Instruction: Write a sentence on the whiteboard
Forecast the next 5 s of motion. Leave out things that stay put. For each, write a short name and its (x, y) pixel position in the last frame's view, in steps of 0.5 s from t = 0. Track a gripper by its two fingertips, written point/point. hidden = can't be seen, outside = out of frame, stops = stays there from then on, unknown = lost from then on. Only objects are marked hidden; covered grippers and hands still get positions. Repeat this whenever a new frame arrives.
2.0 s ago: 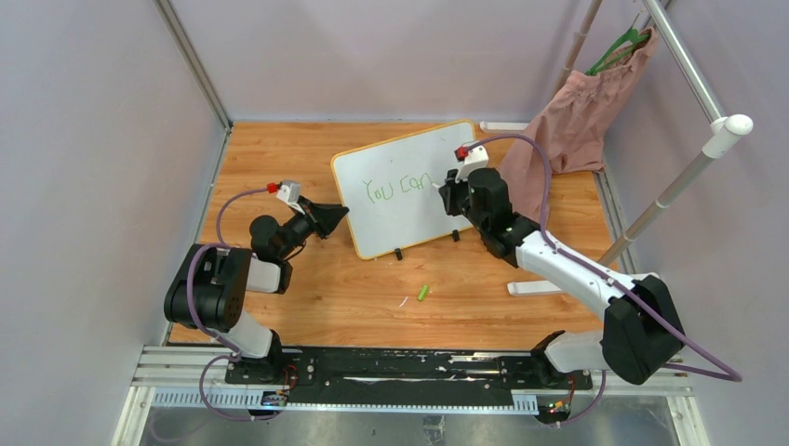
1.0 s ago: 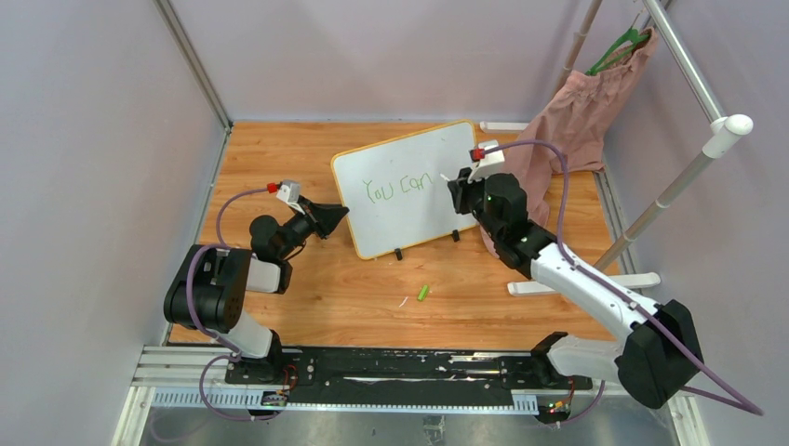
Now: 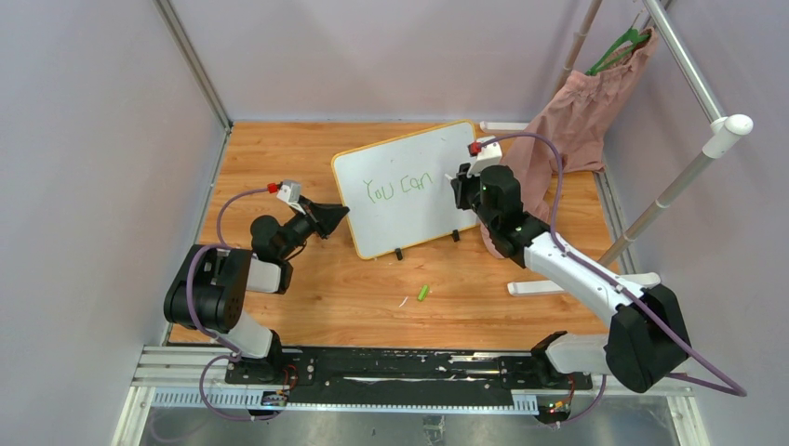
robot's right gripper: (455, 180)/(457, 179) (455, 179)/(457, 179) (454, 179)/(456, 178) (451, 166)/(453, 166) (451, 163)/(453, 163) (452, 170)/(454, 170) (454, 182)/(457, 181) (454, 181)/(457, 181) (451, 174)/(453, 174) (443, 180)/(445, 180) (448, 186)/(450, 185)

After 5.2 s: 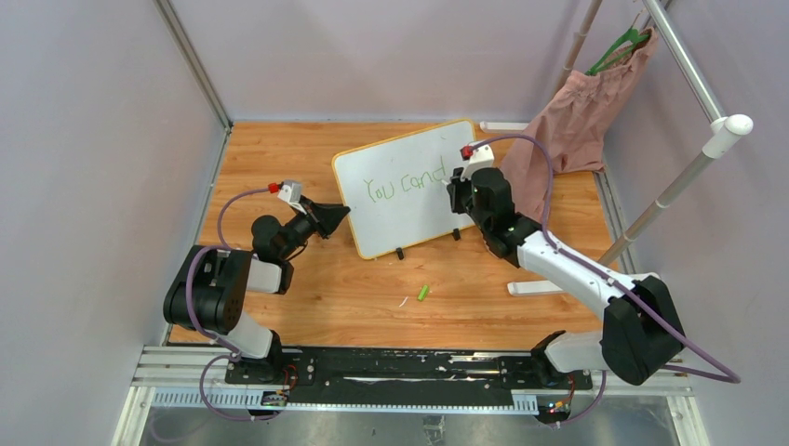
white marker pen: (454, 187) (456, 185) (457, 179) (462, 177) (461, 177) (459, 179) (461, 184) (466, 185) (466, 177) stops
robot's right gripper: (451, 185)/(453, 185) (454, 183)/(456, 182) (455, 177)/(457, 177) (460, 175)/(463, 175) (459, 176)/(461, 175) (457, 177)/(459, 176) (459, 183)/(461, 182) (464, 183)/(467, 183) (464, 174)/(466, 174) (460, 171)/(463, 171) (455, 173)/(458, 173)

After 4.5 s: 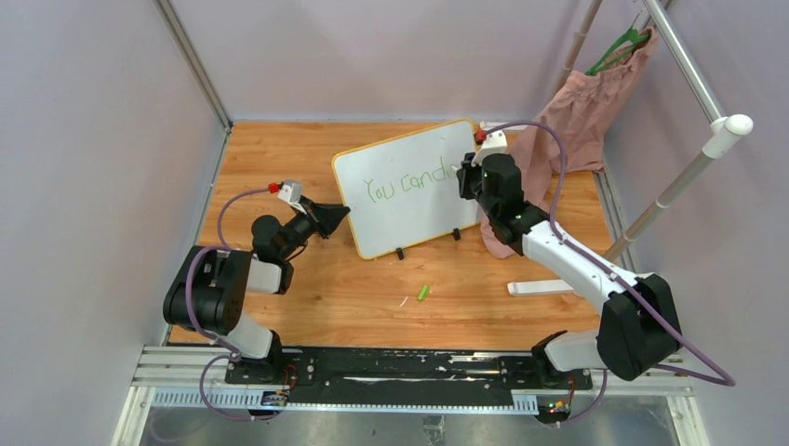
white marker pen: (462, 174) (460, 176) (450, 184) (428, 200) (409, 228) (401, 237) (399, 228) (399, 223) (399, 224) (399, 227) (403, 236)
robot's right gripper: (460, 171)/(462, 171) (455, 173)/(458, 173) (456, 179)/(458, 178) (447, 177)/(449, 176) (401, 239)/(402, 238) (396, 234)/(398, 233) (395, 225)/(397, 224) (396, 221)/(398, 220) (396, 223)/(398, 222) (396, 225)/(398, 223) (400, 235)/(402, 234)

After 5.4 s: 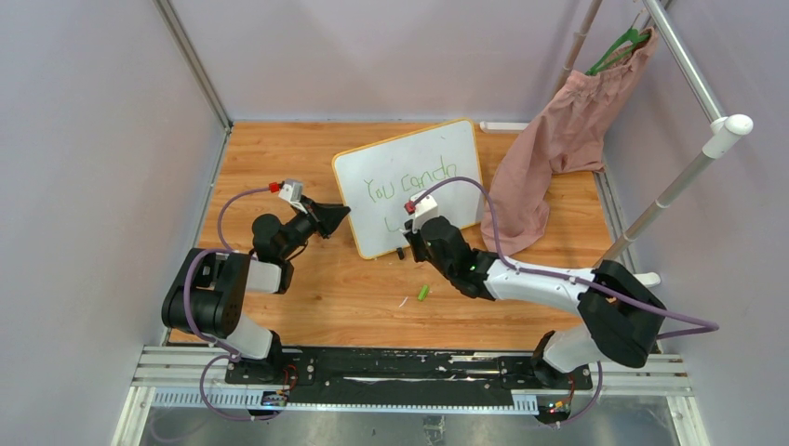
white marker pen: (411, 235) (396, 238) (393, 235) (396, 232) (399, 230) (402, 228) (411, 221) (415, 219) (414, 224) (415, 230) (414, 232)
robot's right gripper: (408, 234)/(409, 233) (392, 236)/(394, 235) (389, 236)/(391, 235) (393, 233)/(395, 232) (395, 231)/(397, 229) (400, 227)/(402, 226) (406, 219)/(408, 218) (412, 216)/(414, 215) (409, 220)/(411, 219) (413, 231)/(415, 230) (413, 233)/(415, 232)

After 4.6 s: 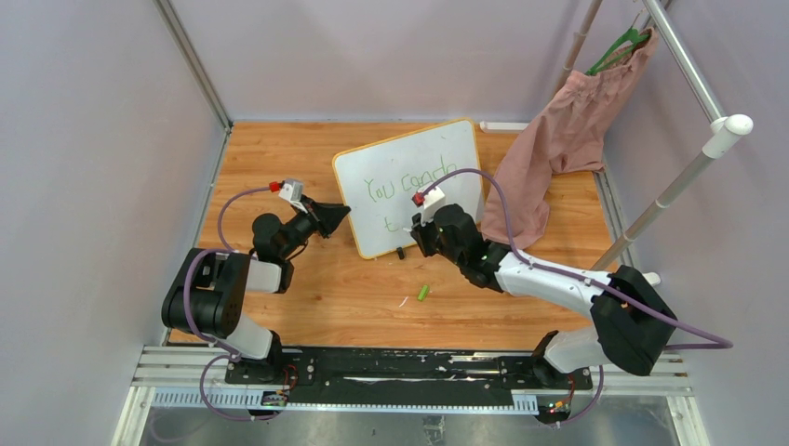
white marker pen: (415, 232) (414, 233) (412, 229) (410, 222) (409, 216) (409, 212) (413, 208) (412, 216) stops
robot's right gripper: (413, 231)/(415, 230) (412, 233)/(414, 232) (410, 230)/(412, 229) (407, 220)/(409, 219) (408, 214)/(410, 213) (407, 209)/(409, 208) (410, 207)/(412, 206) (412, 224)/(414, 223) (409, 225)/(411, 224) (407, 221)/(409, 219) (411, 218)/(413, 217)

